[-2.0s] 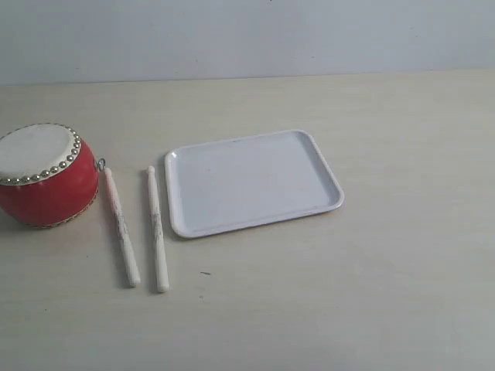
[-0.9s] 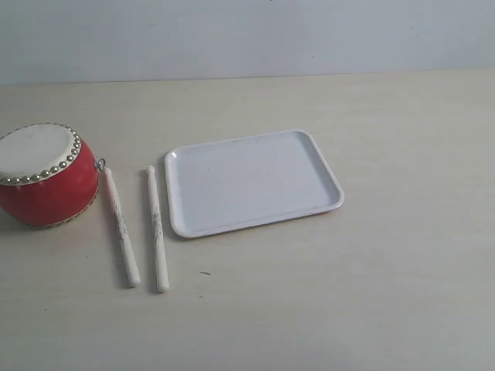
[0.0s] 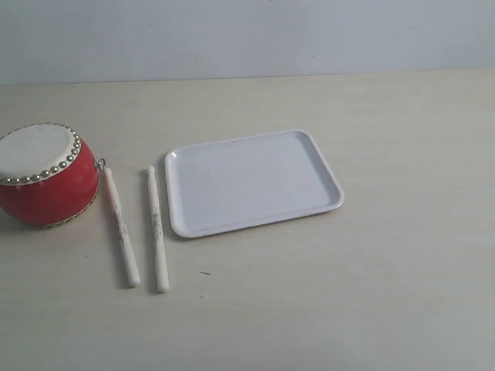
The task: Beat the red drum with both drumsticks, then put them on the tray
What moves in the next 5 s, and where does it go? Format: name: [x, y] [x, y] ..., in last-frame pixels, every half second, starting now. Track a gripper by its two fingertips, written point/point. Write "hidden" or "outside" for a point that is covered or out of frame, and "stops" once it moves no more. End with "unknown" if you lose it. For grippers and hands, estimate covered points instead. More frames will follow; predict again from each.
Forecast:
white wooden drumstick: [121, 227] [121, 227] [121, 227] [121, 227] [121, 227] [121, 227] [121, 227] [122, 226] [125, 222] [129, 219] [130, 219]
robot's left gripper: outside outside outside outside [59, 25]/[60, 26] [96, 98]/[96, 98] [94, 195]/[94, 195] [120, 221]/[123, 220] [122, 229]/[156, 220] [127, 227]/[161, 217] [114, 224]/[147, 213]

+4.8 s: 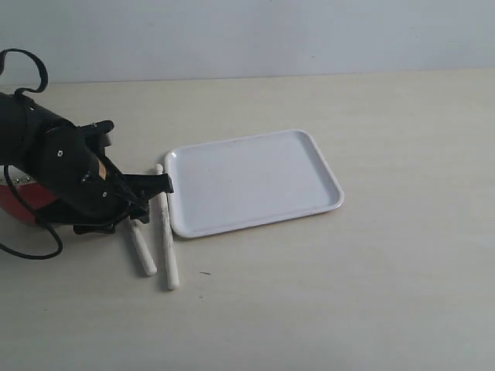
white wooden drumstick: [131, 218] [127, 220] [122, 223] [117, 222] [89, 174] [26, 65] hidden hidden hidden hidden hidden
robot's left gripper: [119, 227]/[154, 217] [111, 226]/[144, 217] [115, 230]/[139, 223] [120, 227]/[133, 224] [111, 170]/[124, 169] [35, 63]/[53, 65] outside outside outside outside outside
robot's right gripper: outside outside outside outside outside outside outside outside [180, 184]/[180, 184] [151, 262]/[180, 244] [126, 241]/[156, 226]

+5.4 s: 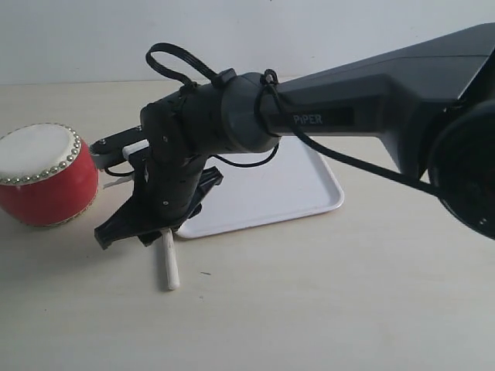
white wooden drumstick: hidden hidden hidden hidden hidden hidden [0, 103] [0, 116] [0, 132] [2, 143] [2, 134]
white wooden drumstick: [166, 226] [164, 228] [161, 226] [158, 223] [143, 150] [148, 117] [135, 124] [127, 121] [124, 120] [116, 133] [114, 126]
robot's right gripper: [143, 241]/[171, 226] [139, 236]/[167, 222] [145, 238]/[167, 228] [147, 233]/[158, 228] [140, 145]/[152, 138] [160, 119]/[167, 107] [140, 135]/[144, 121] [146, 138]/[150, 124] [145, 131]/[147, 117] [136, 138]/[136, 124] [140, 123]/[140, 109]

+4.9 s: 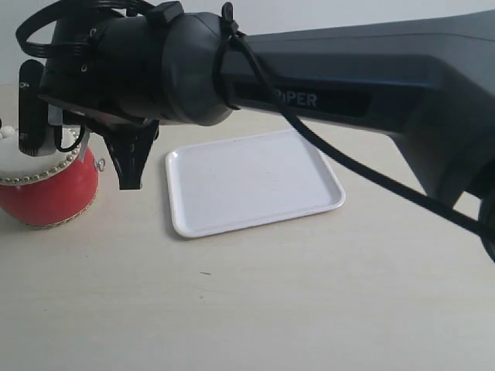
white wooden drumstick: [2, 134] hidden hidden [4, 169] hidden hidden hidden hidden hidden [111, 43] [159, 88]
white wooden drumstick: [114, 125] [113, 129] [120, 142] [108, 82] [118, 136] [126, 142] [130, 105] [129, 129] [178, 108] [252, 60] [253, 65]
robot's left gripper: outside outside outside outside outside outside outside outside [19, 71]/[37, 79] [109, 39]/[124, 39] [160, 108]/[172, 107]
robot's right gripper: [139, 127]/[139, 113] [137, 133]/[137, 119] [146, 165]/[145, 152] [121, 94]/[122, 79] [142, 154]/[142, 141] [139, 140]/[140, 126] [138, 108]/[140, 95] [153, 183]/[154, 172] [192, 91]/[197, 78] [257, 78]/[266, 71] [256, 78]/[266, 73]

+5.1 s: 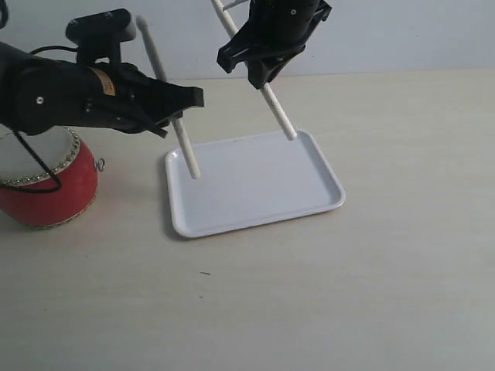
white wooden drumstick: [169, 97] [193, 130] [185, 173] [183, 182] stops
white wooden drumstick: [254, 66] [254, 113] [255, 152] [256, 166] stops
white rectangular tray: [251, 183] [251, 183] [242, 189] [238, 191] stops
robot's left gripper: [173, 111]/[185, 110] [196, 136]/[207, 136] [186, 168]/[197, 169] [185, 178]/[196, 179] [173, 182]/[202, 186] [169, 176]/[204, 181] [159, 117]/[198, 120] outside outside outside outside
robot's right gripper: [255, 84]/[264, 79] [257, 127]/[265, 122] [258, 171]/[265, 166] [257, 172]/[265, 167] [254, 184]/[272, 173] [255, 186]/[273, 174] [244, 114]/[265, 104] outside outside outside outside

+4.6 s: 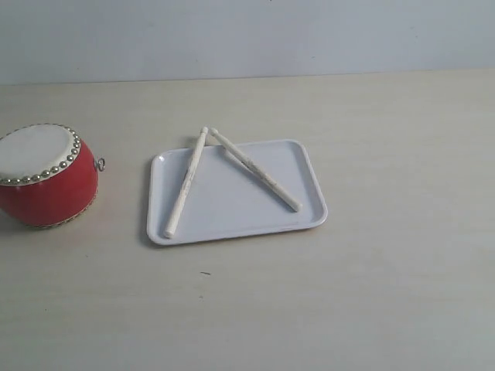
robot's left gripper: outside outside outside outside outside [0, 296]/[1, 296] outside outside outside stops
robot's right gripper: outside outside [466, 274]/[466, 273] [461, 279]/[462, 279] [461, 279]/[461, 279] [461, 279]/[461, 279] [461, 279]/[461, 279] [462, 293]/[463, 292] outside outside outside

